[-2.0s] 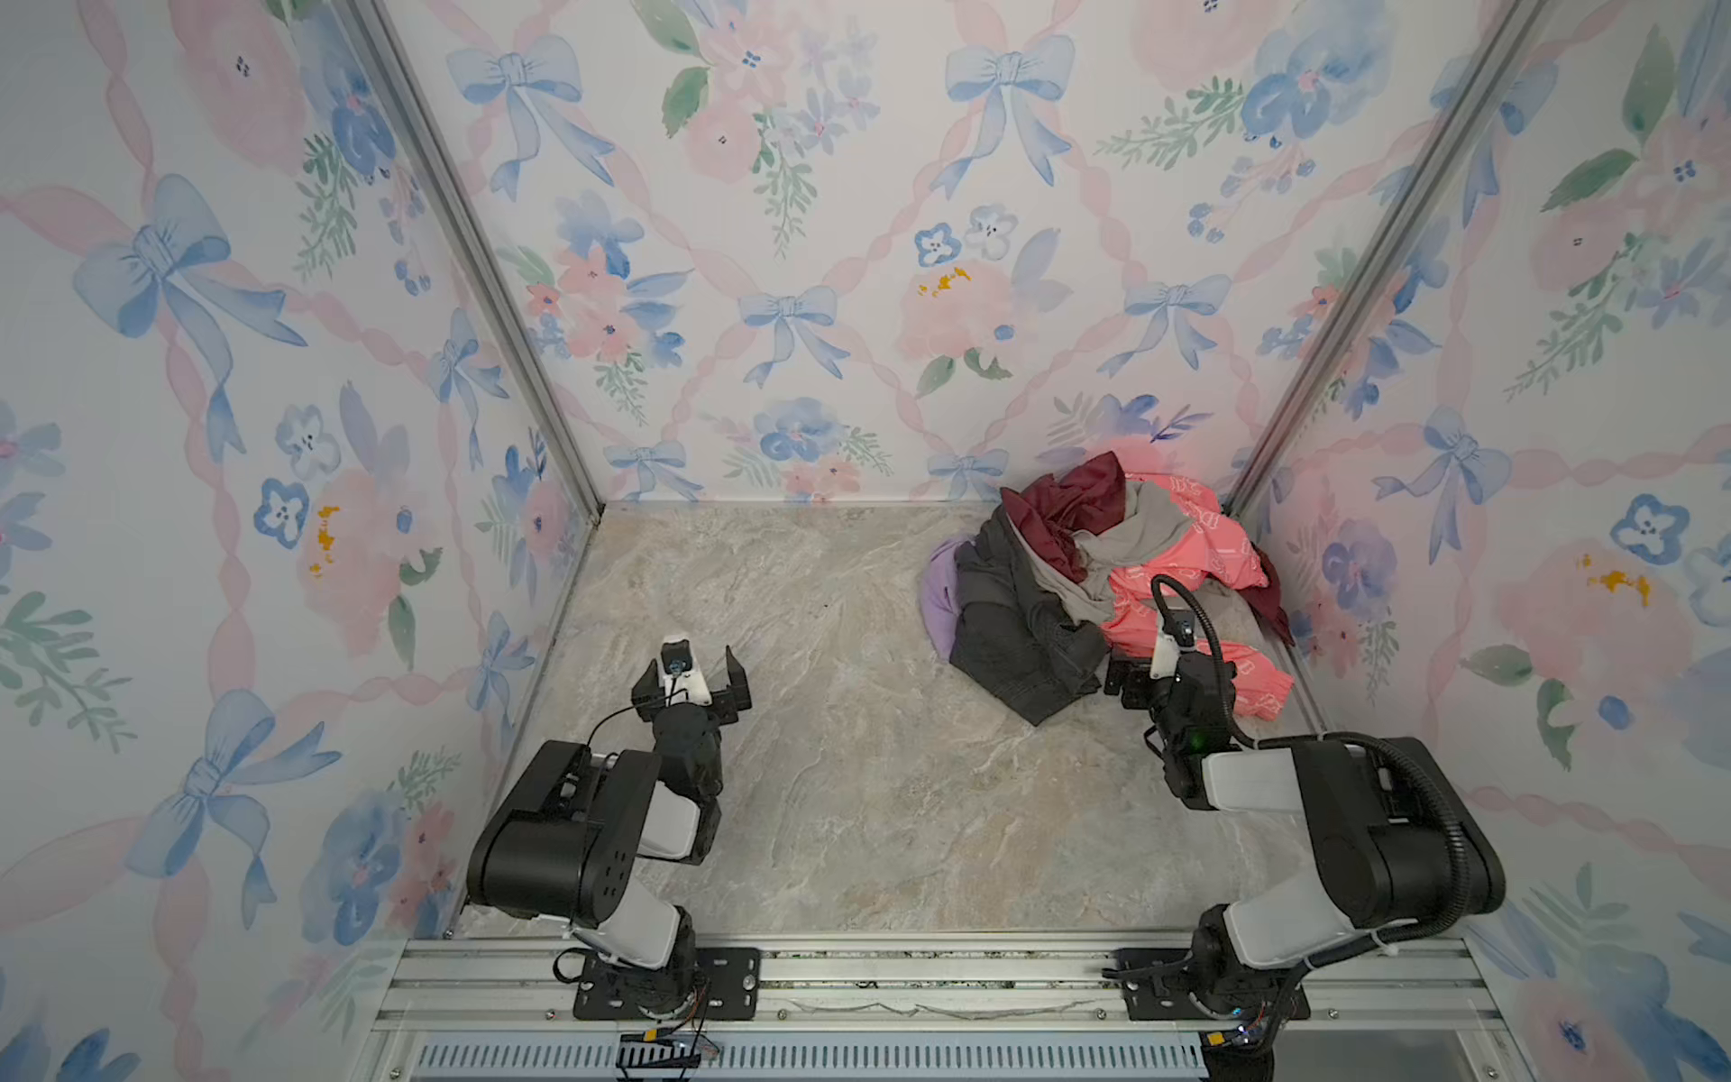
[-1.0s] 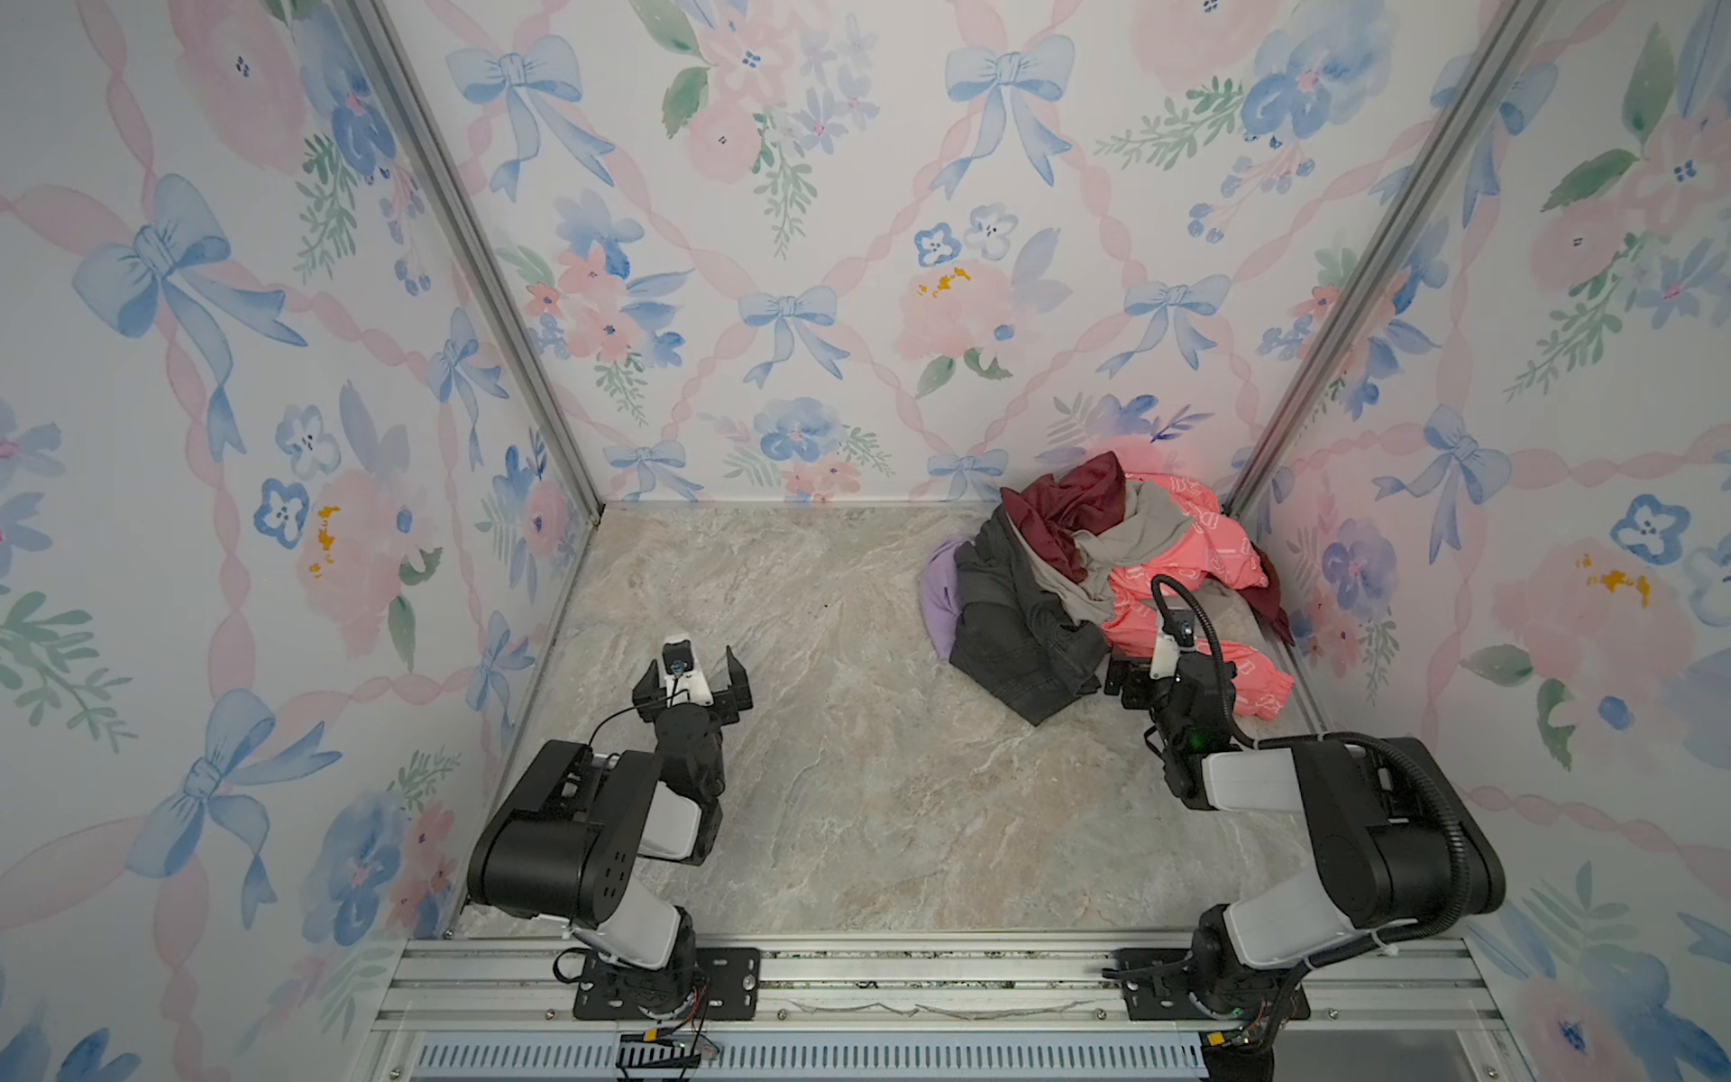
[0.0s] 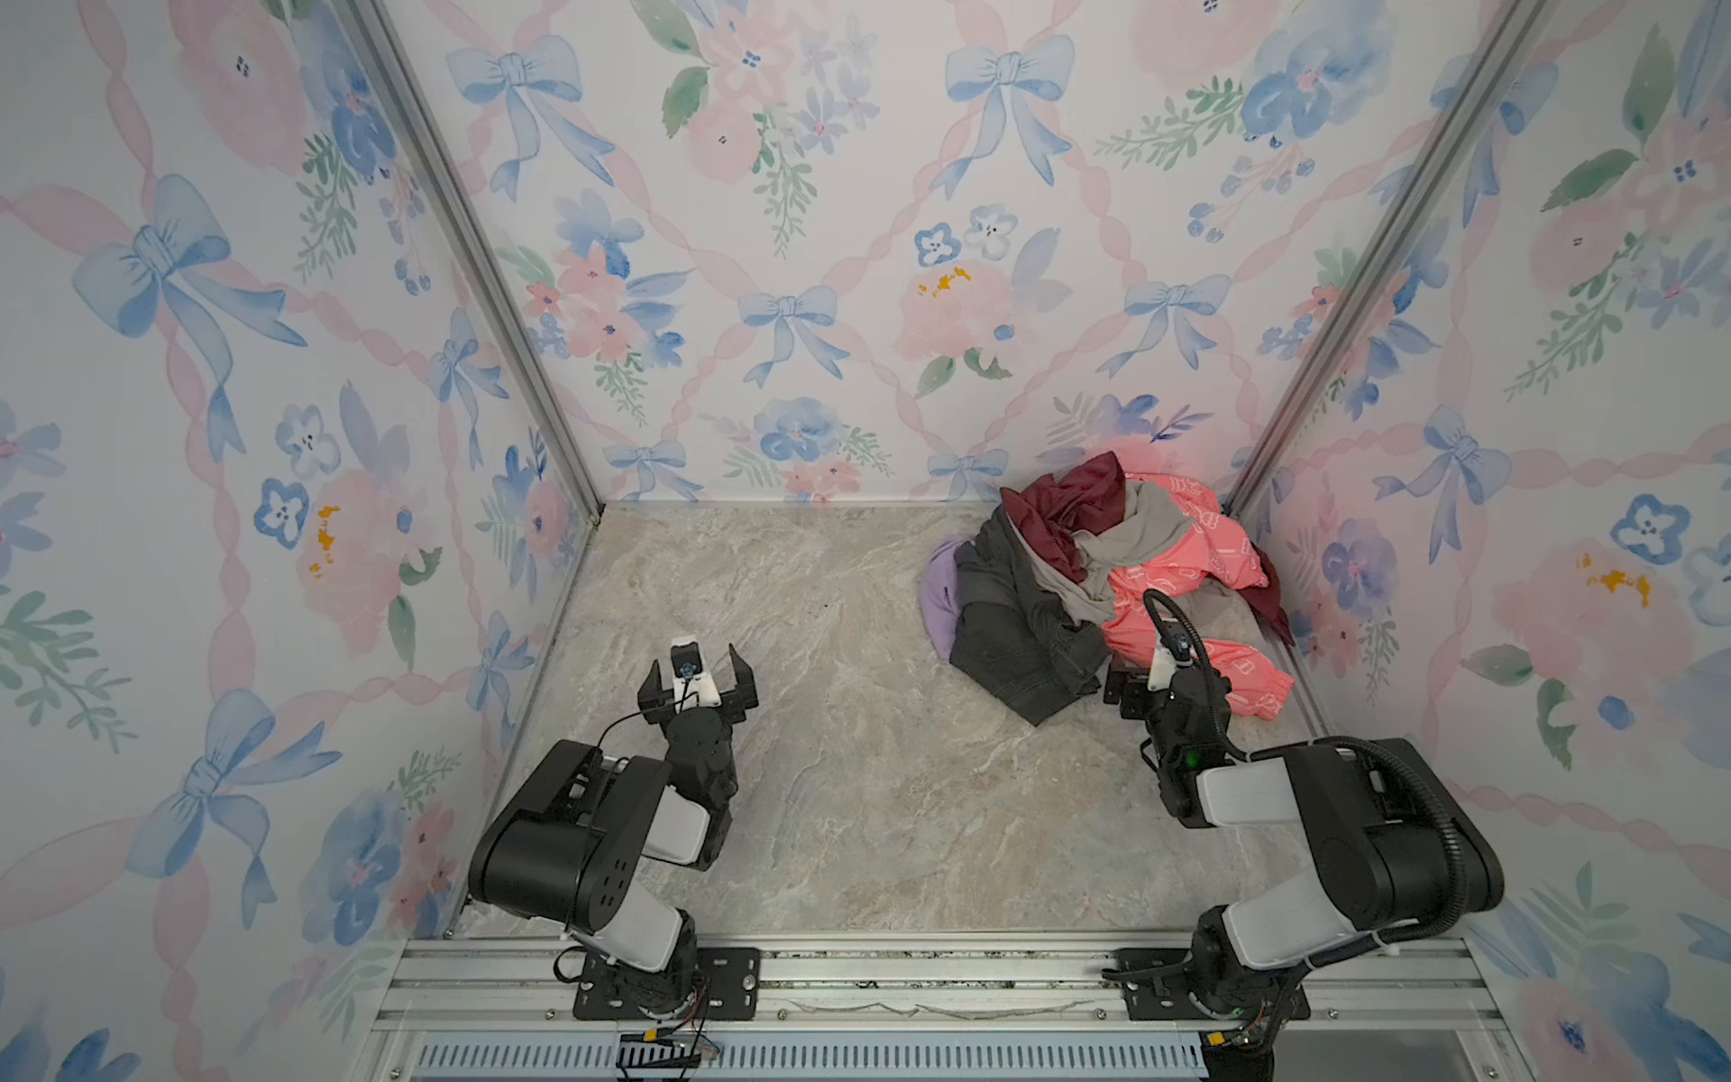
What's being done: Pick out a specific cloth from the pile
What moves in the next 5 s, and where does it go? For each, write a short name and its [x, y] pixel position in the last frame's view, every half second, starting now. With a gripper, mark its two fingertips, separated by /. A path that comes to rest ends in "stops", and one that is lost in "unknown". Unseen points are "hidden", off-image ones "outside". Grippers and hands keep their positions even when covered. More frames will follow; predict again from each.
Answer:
robot's left gripper: [661, 662]/[731, 648] [659, 663]/[730, 648] [730, 616]/[799, 627] [787, 596]/[855, 610] [847, 576]/[899, 568] [912, 587]/[947, 577] [932, 584]/[958, 576] [932, 580]/[954, 574] [929, 584]/[950, 579] [942, 582]/[944, 582] [963, 540]/[965, 539]
robot's right gripper: [1115, 654]/[1182, 657] [1118, 657]/[1188, 661] [1147, 643]/[1224, 655] [1151, 602]/[1235, 619] [1052, 648]/[1127, 641] [1033, 680]/[1100, 668] [1032, 682]/[1098, 670] [1029, 679]/[1095, 666] [1031, 677]/[1097, 664] [1039, 671]/[1105, 661] [1055, 654]/[1122, 649]

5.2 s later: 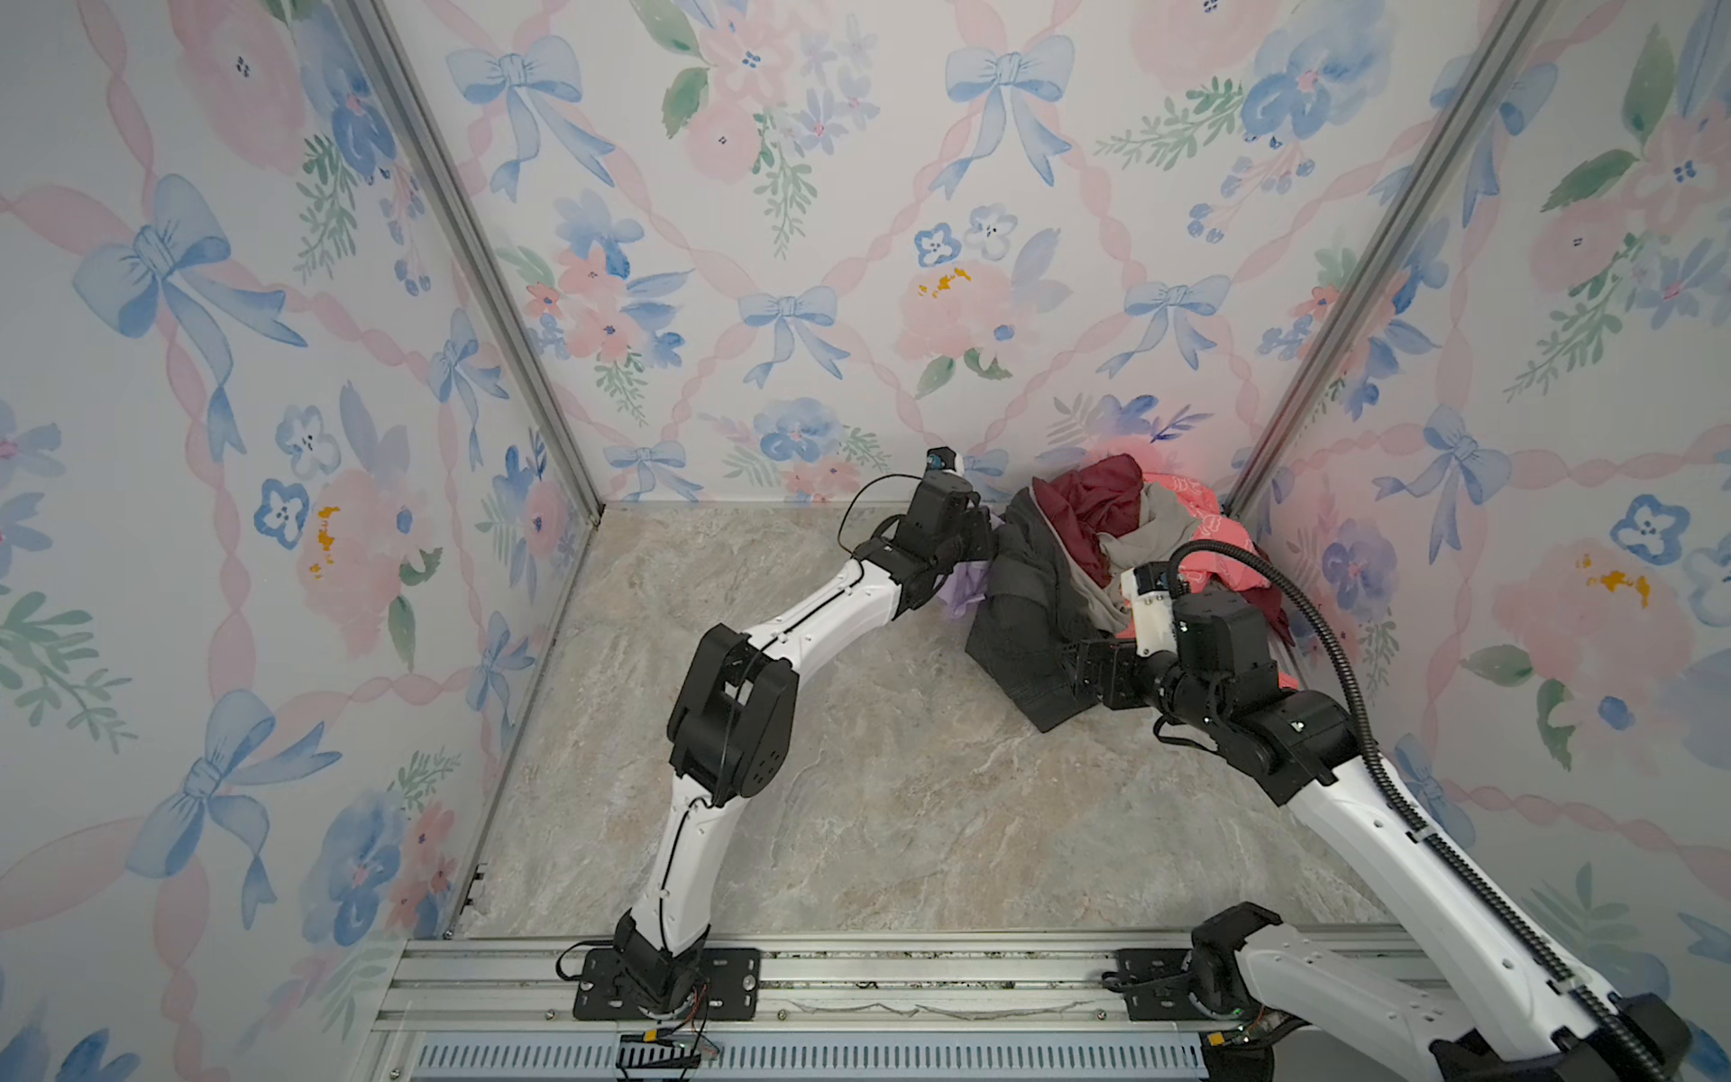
lavender cloth: [974, 573] [1001, 525] [1003, 492] [971, 475] [882, 450] [712, 438] [633, 499] [662, 599] [676, 653] [681, 635] [683, 588]
dark grey cloth: [1036, 625] [1047, 649] [1047, 668] stops
maroon cloth: [1090, 509] [1112, 527] [1077, 541] stops
robot's left gripper: [976, 518]/[979, 518] [1010, 436]/[1013, 436] [1018, 366]/[1021, 366] [981, 299]/[984, 299] [848, 280]/[852, 279] [637, 261]/[640, 260] [562, 327]/[565, 326] [644, 543]/[646, 542] [675, 656]/[678, 655] [677, 583]/[679, 582] [698, 567]/[700, 566]
robot's right gripper: [1060, 650]/[1128, 646] [1071, 642]/[1139, 639] [1071, 620]/[1138, 619] [1048, 589]/[1108, 585] [985, 608]/[1042, 594] [959, 618]/[1017, 598] [946, 614]/[1003, 594] [943, 634]/[998, 616] [949, 664]/[1003, 640] [938, 690]/[991, 656] [926, 700]/[978, 667]

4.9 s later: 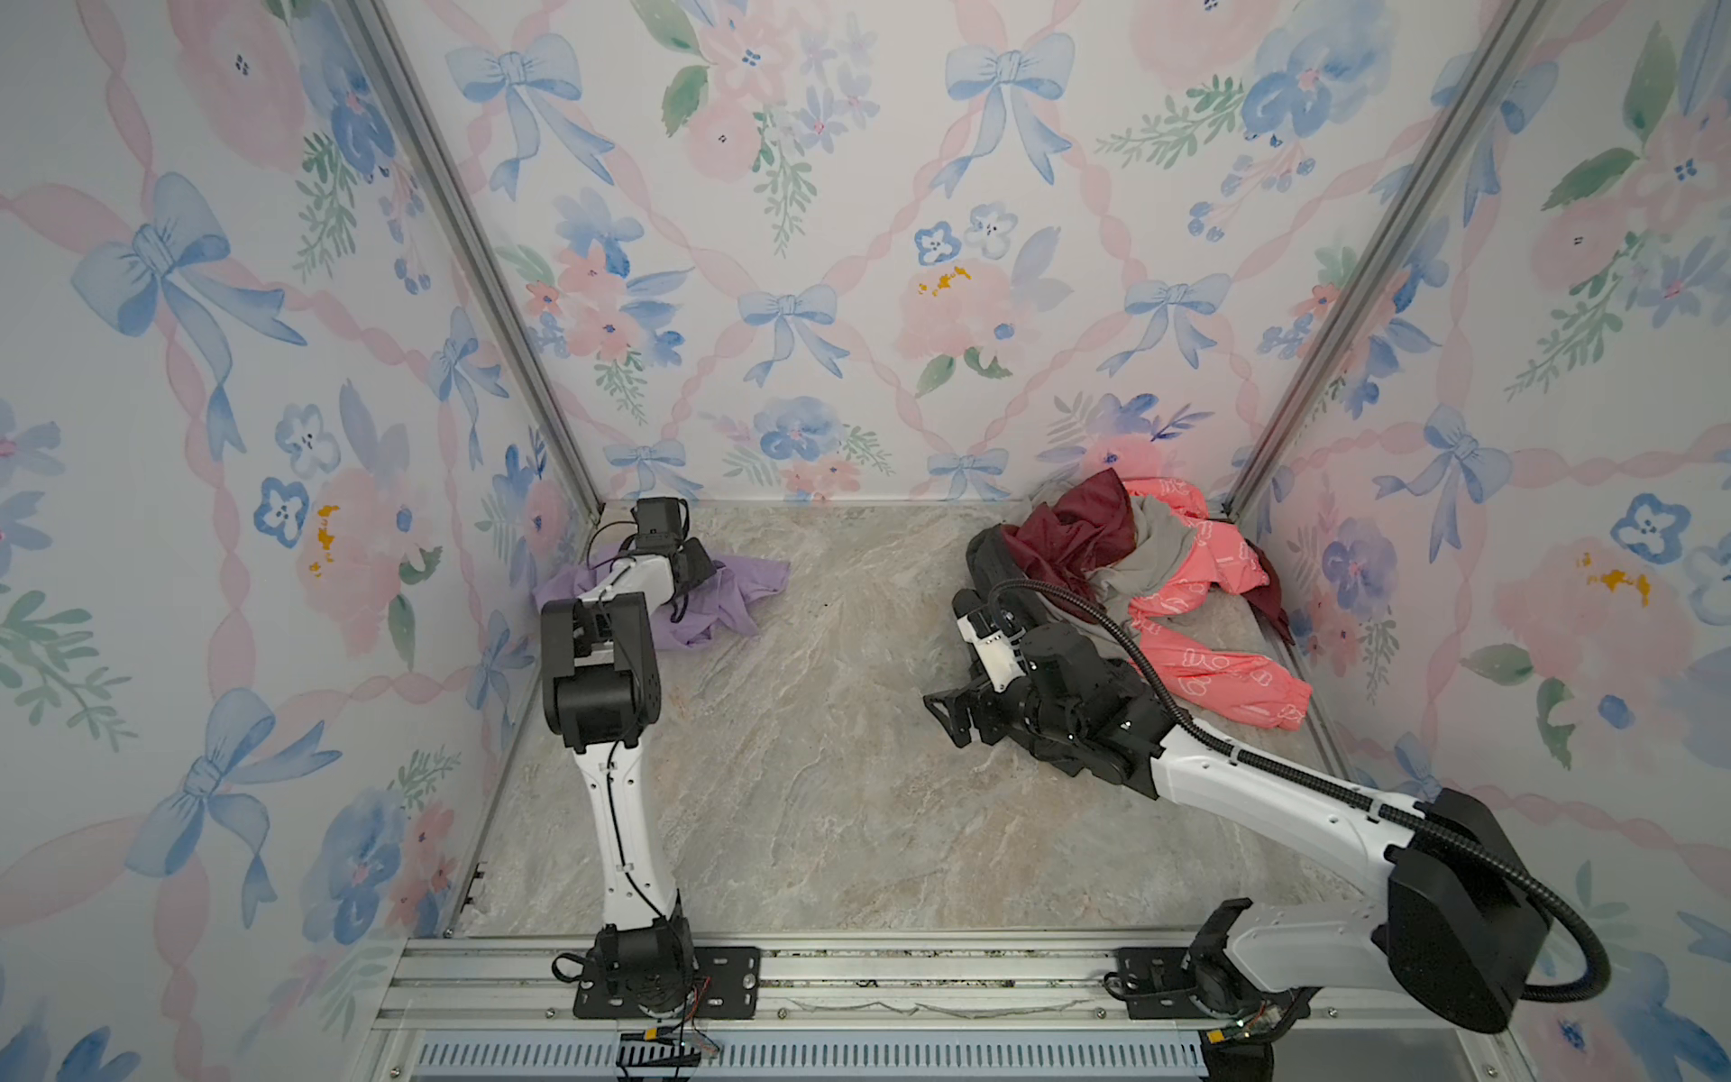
robot's left gripper: [689, 574]/[691, 573] [741, 553]/[743, 552] [723, 527]/[778, 507] [706, 524]/[774, 510] [682, 596]/[752, 585] [670, 613]/[742, 602] [672, 644]/[742, 634] [666, 655]/[734, 646] stops
robot's right gripper: [925, 701]/[978, 668] [939, 685]/[993, 655] [984, 643]/[1043, 624] [1022, 617]/[1088, 603] [1086, 607]/[1162, 593] [1107, 628]/[1189, 614] [1120, 639]/[1201, 635] [1143, 643]/[1220, 650] [1120, 666]/[1190, 670] [1125, 636]/[1191, 640] [1116, 644]/[1181, 646]

